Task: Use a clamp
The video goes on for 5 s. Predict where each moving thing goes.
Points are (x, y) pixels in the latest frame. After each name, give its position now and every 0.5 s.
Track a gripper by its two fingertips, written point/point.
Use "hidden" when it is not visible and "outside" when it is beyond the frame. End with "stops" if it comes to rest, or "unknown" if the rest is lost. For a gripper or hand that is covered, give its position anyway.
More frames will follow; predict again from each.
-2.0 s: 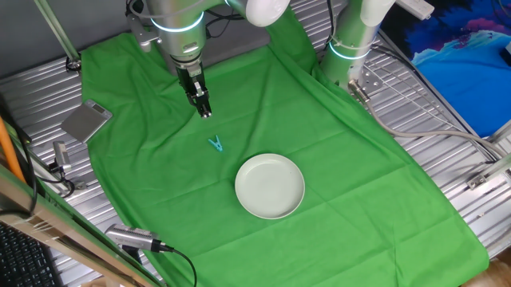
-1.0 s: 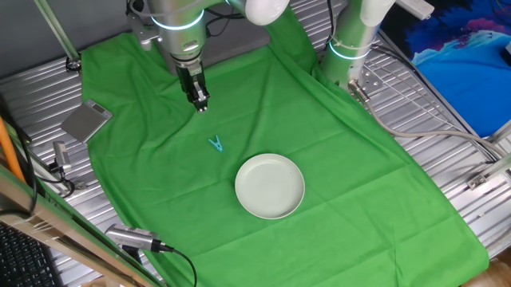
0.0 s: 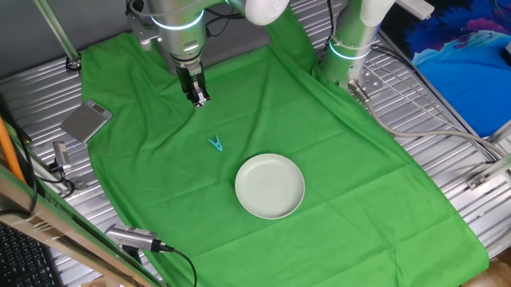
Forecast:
gripper: (197, 106)/(197, 106) (197, 106)/(197, 106) (198, 106)/(198, 106) (198, 106)/(198, 106) (198, 106)/(198, 106) (198, 106)/(198, 106) (197, 106)/(197, 106) (198, 106)/(198, 106) (196, 110)/(196, 110) (192, 114)/(192, 114) (189, 119)/(189, 119)

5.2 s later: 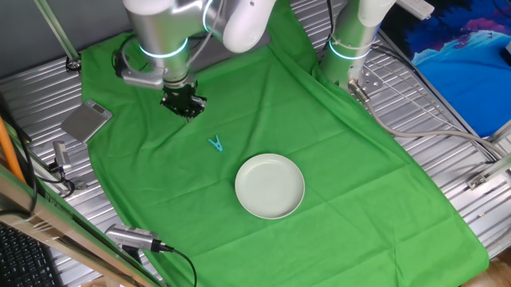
gripper: (189, 120)/(189, 120) (191, 124)/(191, 124) (192, 126)/(192, 126) (192, 126)/(192, 126) (192, 126)/(192, 126) (194, 125)/(194, 125) (200, 125)/(193, 126) (204, 129)/(191, 130) stops

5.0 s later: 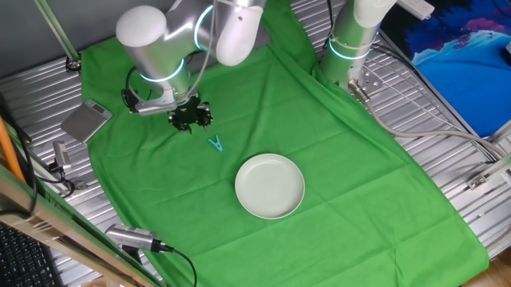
red emergency stop button box: (509, 53) (508, 55) (501, 62) stops
gripper: (204, 129)/(192, 132) (207, 128)/(189, 133) (213, 129)/(194, 135) (220, 129)/(201, 134) (222, 131)/(204, 136) (222, 134)/(204, 138) (222, 135)/(205, 139) stops

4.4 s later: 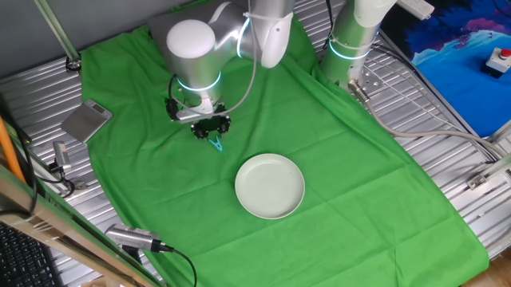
turquoise clothespin: (216, 143) (217, 144) (217, 144) (216, 142) (216, 140) (216, 139) (223, 139) (230, 141) (235, 141) stops
gripper: (219, 136)/(207, 140) (220, 137)/(208, 140) (218, 138)/(210, 140) (216, 138)/(212, 139) (216, 134)/(212, 135) (218, 131)/(214, 132) (226, 131)/(222, 131) (236, 132)/(233, 132) (240, 132)/(237, 131) stops

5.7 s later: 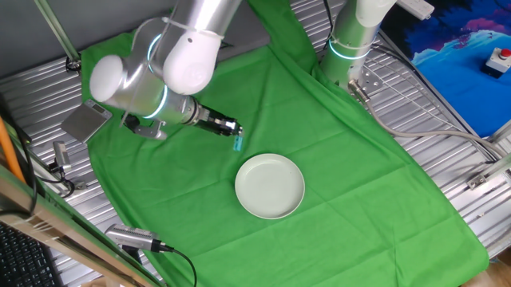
turquoise clothespin: (238, 143) (245, 143) (252, 144) (257, 144) (259, 146) stops
gripper: (242, 133)/(238, 132) (253, 133)/(250, 132) (258, 133)/(255, 132) (262, 136)/(258, 135) (266, 139)/(262, 138) stops

